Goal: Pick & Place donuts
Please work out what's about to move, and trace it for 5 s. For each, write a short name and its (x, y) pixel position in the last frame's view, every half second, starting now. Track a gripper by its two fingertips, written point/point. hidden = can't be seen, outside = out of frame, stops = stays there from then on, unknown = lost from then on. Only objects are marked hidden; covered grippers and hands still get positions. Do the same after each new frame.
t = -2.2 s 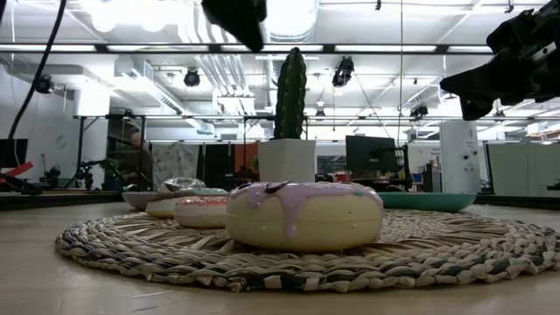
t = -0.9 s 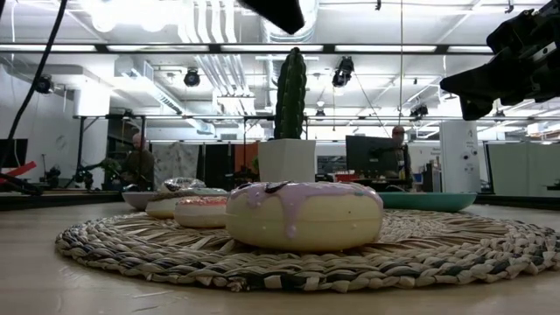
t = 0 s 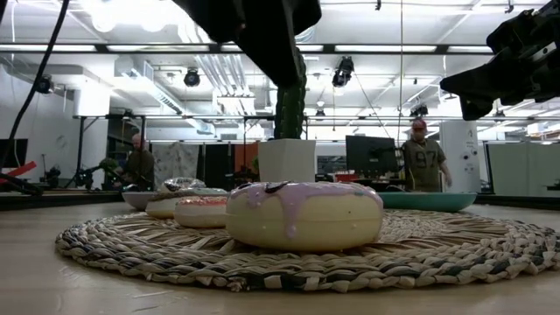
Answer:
purple-iced donut: (304, 216) (304, 216) (304, 216) (304, 216) (304, 216) (304, 216) (303, 217) (303, 218) (303, 219) (301, 218) (309, 193)
robot's left gripper: (287, 76)/(239, 43) (279, 154)/(227, 145) (287, 155)/(227, 152) (309, 127)/(250, 120) (307, 135)/(253, 130) (304, 171)/(253, 174) (295, 200)/(240, 209) (299, 208)/(244, 220) (297, 222)/(243, 236) (289, 225)/(253, 234) (301, 195)/(267, 200)

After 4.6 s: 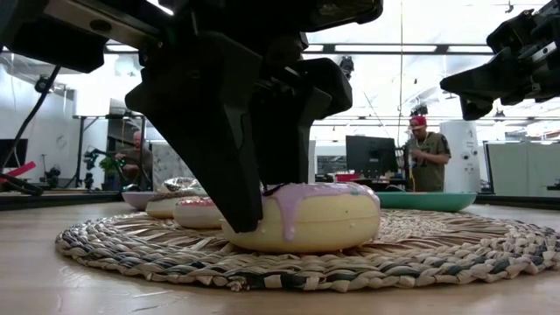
purple-iced donut: (300, 218) (311, 186) (303, 149) (315, 98) (304, 102) (274, 115) (233, 132) (191, 147) (159, 154) (161, 165) (168, 175)
robot's left gripper: (289, 225)/(253, 235) (303, 194)/(270, 198) (303, 144)/(275, 143) (312, 91)/(293, 88) (305, 101)/(291, 99) (274, 117)/(263, 116) (237, 132)/(230, 131) (193, 147)/(186, 147) (158, 156)/(149, 157) (177, 160)/(173, 163) (171, 178)/(168, 181)

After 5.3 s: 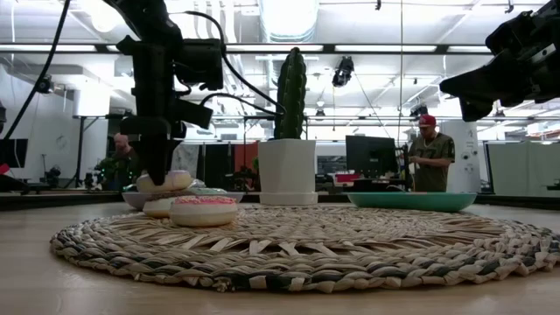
robot's left gripper: (168, 181)/(164, 185) (165, 184)/(162, 187) (161, 186)/(159, 188) (163, 185)/(160, 187) (164, 185)/(160, 188) (167, 178)/(162, 180) (184, 160)/(181, 161) (190, 154)/(187, 155) (217, 127)/(215, 125) (225, 117)/(219, 115) (217, 112)/(204, 109)

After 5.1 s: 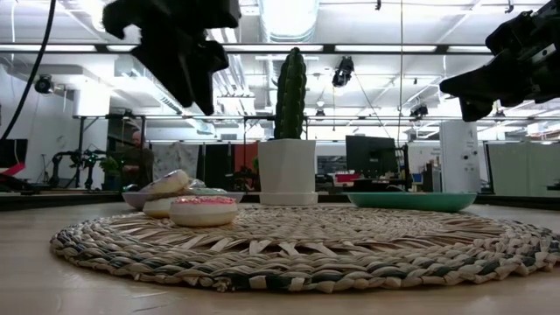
robot's left gripper: (212, 111)/(195, 108) (193, 94)/(161, 91) (193, 89)/(161, 86) (198, 87)/(166, 86) (200, 86)/(166, 85) (193, 86)/(143, 80) (190, 128)/(137, 125) (200, 160)/(151, 162) (202, 180)/(153, 185) (202, 189)/(152, 194) (203, 195)/(154, 201)

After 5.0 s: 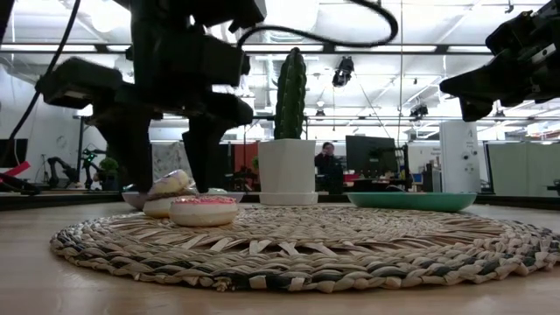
chocolate-iced donut: (170, 205) (170, 205) (170, 205) (170, 205) (172, 205) (173, 205) (213, 161) (253, 118) (288, 113) (322, 116) (334, 119)
robot's left gripper: (204, 193)/(154, 199) (202, 203)/(154, 209) (191, 212)/(142, 219) (192, 213)/(143, 220) (197, 212)/(149, 219) (193, 214)/(154, 219) (191, 210)/(156, 215) (255, 136)/(232, 132) (298, 111)/(287, 107) (331, 121)/(329, 120) (334, 125)/(336, 124)

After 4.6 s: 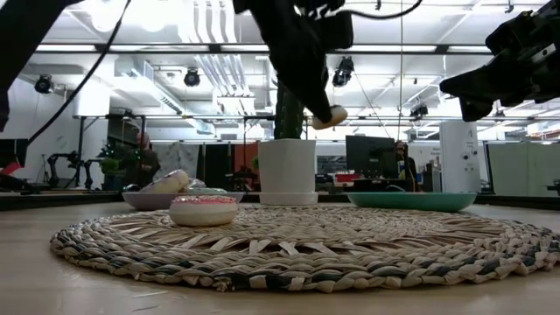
chocolate-iced donut: (329, 117) (335, 120) (350, 126) (360, 145) (370, 164) (374, 178) (369, 185) (367, 186) (366, 187) stops
robot's left gripper: (332, 124)/(330, 123) (336, 123)/(338, 123) (350, 129)/(354, 130) (369, 141)/(375, 142) (379, 162)/(386, 164) (372, 177)/(378, 179) (367, 187)/(373, 190) (367, 187)/(373, 190) (364, 188)/(370, 191) (362, 189)/(368, 192) (360, 191)/(366, 193)

